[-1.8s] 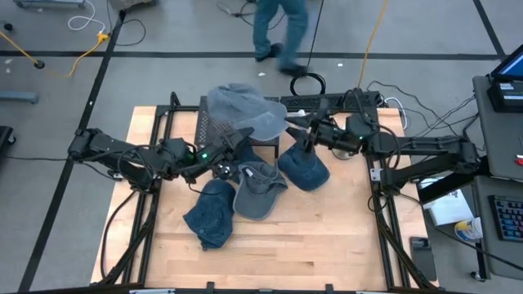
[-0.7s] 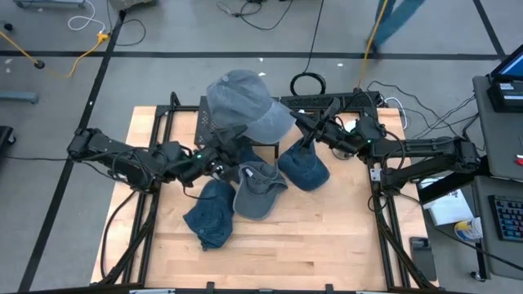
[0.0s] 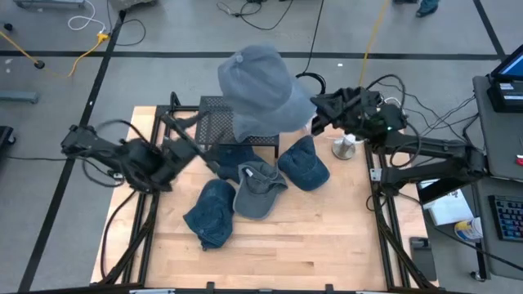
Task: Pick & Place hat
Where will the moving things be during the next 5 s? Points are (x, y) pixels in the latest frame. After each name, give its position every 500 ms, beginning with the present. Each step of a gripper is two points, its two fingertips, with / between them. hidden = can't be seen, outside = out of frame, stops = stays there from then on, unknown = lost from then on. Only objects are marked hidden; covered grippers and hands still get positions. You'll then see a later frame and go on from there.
gray baseball cap: (263, 91) (274, 113) (271, 128) (273, 136) (278, 140) (282, 142) (283, 136) (276, 122) (268, 114) (262, 111) (260, 114)
robot's left gripper: (209, 109)/(226, 126) (178, 96)/(193, 115) (194, 108)/(205, 129) (226, 118)/(234, 140) (264, 128)/(265, 154) (258, 119)/(258, 146) (236, 107)/(240, 132) (207, 90)/(215, 111) (208, 91)/(216, 112) (205, 86)/(215, 108) (203, 80)/(215, 102)
robot's right gripper: (311, 100)/(311, 100) (321, 112)/(320, 112) (315, 124)/(315, 124) (317, 125)/(317, 125) (316, 128)/(316, 128) (323, 128)/(322, 128) (329, 120)/(328, 120) (315, 107)/(315, 107) (301, 91)/(301, 91) (291, 99)/(291, 99) (285, 104)/(285, 105)

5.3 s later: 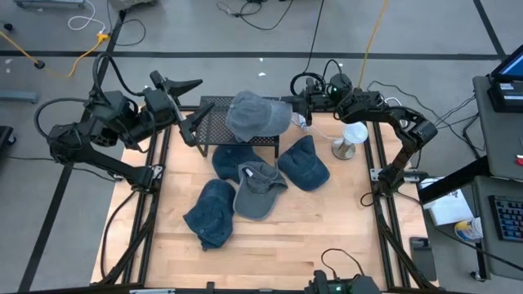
gray baseball cap: (259, 189) (259, 189) (259, 189) (259, 189) (259, 189) (259, 189) (259, 190) (259, 190) (260, 191) (261, 188) (263, 175)
robot's left gripper: (203, 80)/(215, 102) (203, 80)/(215, 102) (204, 82)/(215, 103) (213, 102)/(220, 121) (219, 134)/(229, 142) (219, 169)/(233, 174) (226, 183)/(241, 190) (230, 189)/(244, 196) (237, 192)/(242, 195) (240, 189)/(240, 190) (237, 169)/(237, 170)
robot's right gripper: (285, 102)/(285, 107) (291, 101)/(292, 108) (301, 94)/(303, 96) (298, 129)/(298, 123) (308, 140)/(305, 133) (312, 145)/(307, 138) (314, 148)/(308, 141) (314, 148)/(308, 141) (313, 147)/(309, 141) (313, 143)/(309, 139) (324, 136)/(311, 136)

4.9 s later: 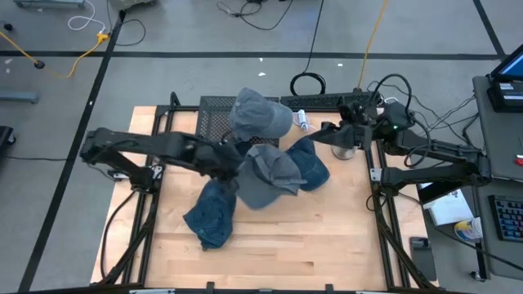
gray baseball cap: (266, 176) (251, 171) (229, 156) (241, 137) (278, 128) (287, 128) (296, 117) (293, 106) (286, 96) (278, 94) (267, 103)
robot's left gripper: (237, 173)/(237, 173) (230, 158)/(230, 158) (217, 128)/(217, 129) (239, 108)/(239, 109) (275, 109)/(275, 110) (283, 106)/(283, 109) (282, 95)/(280, 107) (253, 80)/(253, 97) (227, 82)/(227, 98) (207, 84)/(204, 102) (207, 91)/(206, 108)
robot's right gripper: (321, 138)/(310, 137) (322, 127)/(311, 136) (317, 120)/(306, 128) (316, 115)/(300, 126) (329, 115)/(311, 127) (325, 122)/(317, 127) (330, 116)/(329, 116) (338, 94)/(338, 94) (326, 86)/(326, 86) (301, 87)/(301, 87) (281, 99)/(281, 99)

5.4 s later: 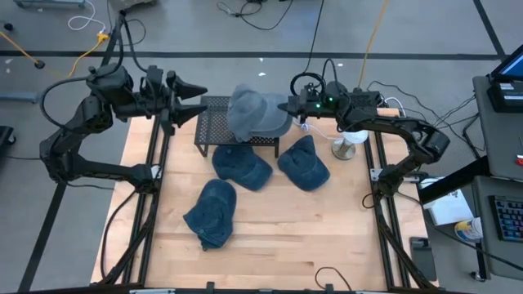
robot's left gripper: (207, 90)/(207, 106) (207, 88)/(207, 103) (207, 89)/(208, 104) (207, 92)/(209, 104) (210, 93)/(211, 105) (217, 96)/(220, 107) (218, 97)/(220, 108) stops
robot's right gripper: (278, 106)/(278, 106) (280, 105)/(281, 109) (298, 99)/(302, 102) (306, 125)/(309, 121) (314, 160)/(313, 151) (325, 181)/(321, 171) (326, 181)/(322, 170) (329, 187)/(325, 178) (325, 185)/(322, 176) (317, 180)/(315, 173) (314, 173)/(314, 173)

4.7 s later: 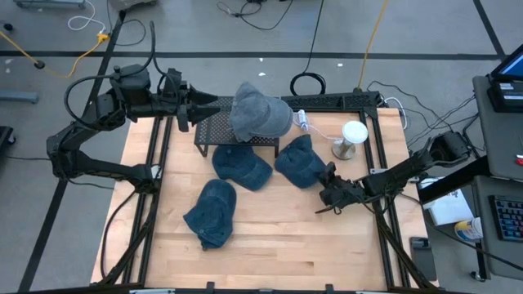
dark blue baseball cap: (300, 163) (294, 165) (292, 163) (306, 145) (308, 133) (283, 110) (260, 95) (243, 101) (246, 102) (249, 103) (208, 90)
robot's left gripper: (218, 98)/(220, 108) (219, 99)/(219, 113) (214, 97)/(212, 114) (206, 90)/(204, 111) (199, 100)/(194, 120) (198, 98)/(193, 120) (184, 83)/(182, 106) (209, 83)/(208, 106) (210, 77)/(210, 94) (210, 86)/(210, 86) (204, 66)/(204, 66)
robot's right gripper: (315, 177)/(314, 175) (312, 171)/(312, 170) (316, 169)/(316, 169) (341, 149)/(341, 149) (342, 139)/(342, 139) (324, 114)/(325, 114) (299, 91)/(299, 91) (281, 93)/(281, 93) (291, 93)/(291, 93) (291, 94)/(291, 93) (318, 109)/(317, 96)

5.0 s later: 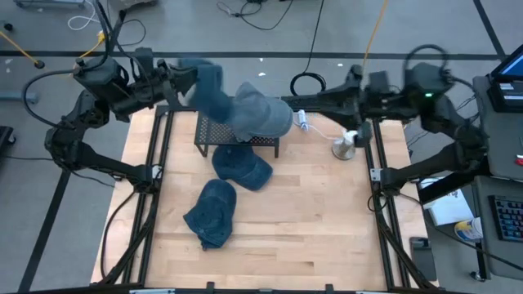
dark blue baseball cap: (208, 90) (195, 76) (188, 69) (196, 85) (193, 99) (202, 104) (212, 102) (219, 103) (220, 106) stops
robot's left gripper: (204, 66)/(204, 66) (183, 47)/(183, 47) (174, 43)/(174, 43) (184, 64)/(184, 64) (193, 87)/(193, 87) (198, 91)/(198, 91) (213, 89)/(213, 89) (222, 93)/(222, 93) (229, 99)/(232, 95) (228, 101)/(235, 91) (220, 92)/(231, 91)
robot's right gripper: (318, 109)/(317, 96) (341, 106)/(340, 90) (335, 110)/(334, 94) (329, 112)/(328, 97) (326, 114)/(326, 100) (326, 119)/(325, 105) (325, 124)/(324, 110) (314, 135)/(312, 122) (314, 136)/(312, 123) (314, 138)/(312, 125) (317, 145)/(313, 132)

